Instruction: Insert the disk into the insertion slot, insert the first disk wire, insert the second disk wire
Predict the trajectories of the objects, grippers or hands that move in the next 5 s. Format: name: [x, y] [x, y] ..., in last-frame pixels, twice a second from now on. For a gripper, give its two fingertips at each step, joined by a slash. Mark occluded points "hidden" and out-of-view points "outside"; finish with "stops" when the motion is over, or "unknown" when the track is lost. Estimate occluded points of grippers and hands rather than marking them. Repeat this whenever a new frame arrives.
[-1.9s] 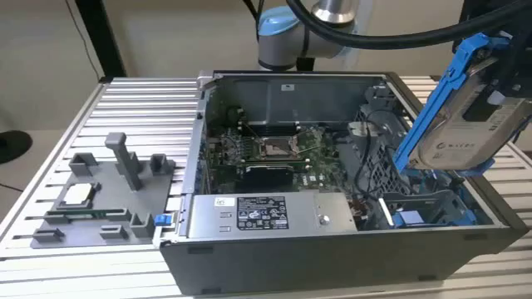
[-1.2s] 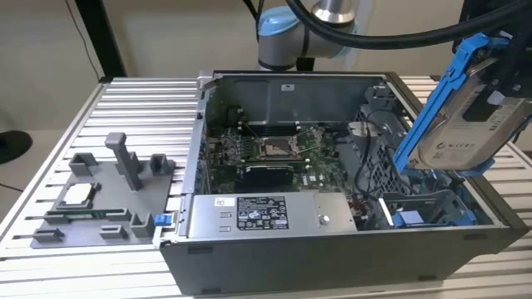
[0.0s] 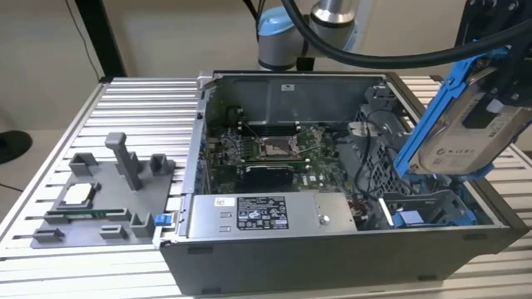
hard disk in blue caddy: [472, 118] [473, 122] [474, 125] [476, 127] [475, 128] [473, 131] [469, 136] [466, 140] [464, 144] stops
gripper: [469, 119]/[469, 119] [471, 122]/[471, 122] [472, 125]/[472, 125] [473, 126]/[473, 126] [472, 127]/[472, 127] [470, 129]/[470, 129] [467, 133]/[467, 133] [463, 138]/[463, 138] [462, 142]/[462, 142] [460, 144]/[460, 144] [460, 146]/[460, 146]

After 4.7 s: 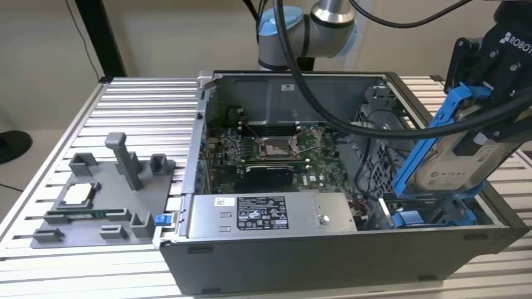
hard disk in blue caddy: [462, 148] [462, 148] [462, 149] [461, 149] [459, 151] [457, 153] [455, 155] [452, 157] [450, 159] [448, 161] [445, 163]
gripper: [460, 145]/[460, 145] [460, 146]/[460, 146] [460, 146]/[460, 146] [460, 146]/[460, 146] [459, 147]/[459, 147] [456, 150]/[456, 150] [454, 152]/[454, 152] [453, 155]/[453, 155] [451, 157]/[451, 157] [449, 159]/[449, 159] [446, 162]/[446, 162]

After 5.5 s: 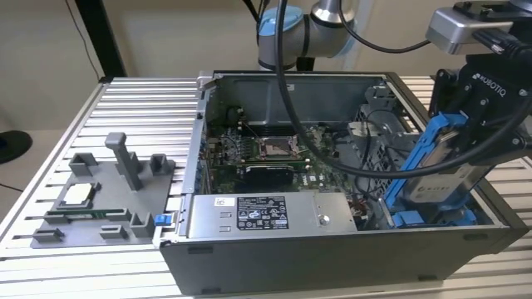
hard disk in blue caddy: [442, 164] [440, 166] [438, 168] [436, 171] [434, 173] [432, 174] [431, 175] [430, 176] [430, 176] [424, 186] [414, 203]
gripper: [444, 163]/[444, 163] [442, 165]/[442, 165] [440, 168]/[440, 168] [438, 171]/[438, 171] [436, 174]/[436, 174] [435, 174]/[435, 174] [435, 175]/[435, 175] [433, 177]/[433, 177] [433, 177]/[433, 177] [433, 177]/[433, 177] [421, 148]/[458, 197]

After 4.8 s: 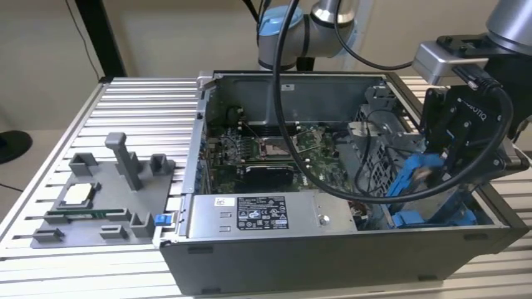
hard disk in blue caddy: [421, 193] [405, 219] [402, 224] stops
gripper: [421, 148]/[458, 197] [421, 148]/[458, 197] [422, 147]/[459, 196] [424, 143]/[462, 192] [427, 138]/[466, 187] [429, 135]/[469, 184] [430, 135]/[470, 184] [431, 134]/[472, 182] [431, 134]/[471, 181] [427, 132]/[465, 177] [422, 128]/[458, 172]

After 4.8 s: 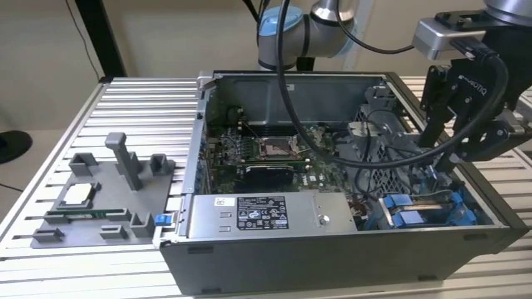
gripper: [424, 129]/[460, 174] [420, 127]/[455, 170] [419, 126]/[453, 167] [419, 126]/[453, 167] [418, 126]/[452, 168] [417, 127]/[450, 169] [418, 131]/[453, 174] [429, 159]/[429, 159] stops

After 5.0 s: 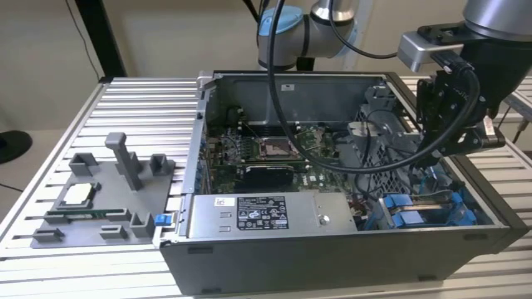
gripper: [429, 159]/[429, 159] [429, 159]/[429, 159] [429, 160]/[429, 160] [431, 162]/[431, 162] [434, 166]/[434, 166] [435, 168]/[435, 168] [435, 168]/[435, 168] [435, 168]/[435, 168] [436, 170]/[436, 170] [439, 173]/[439, 173] [443, 178]/[443, 178]

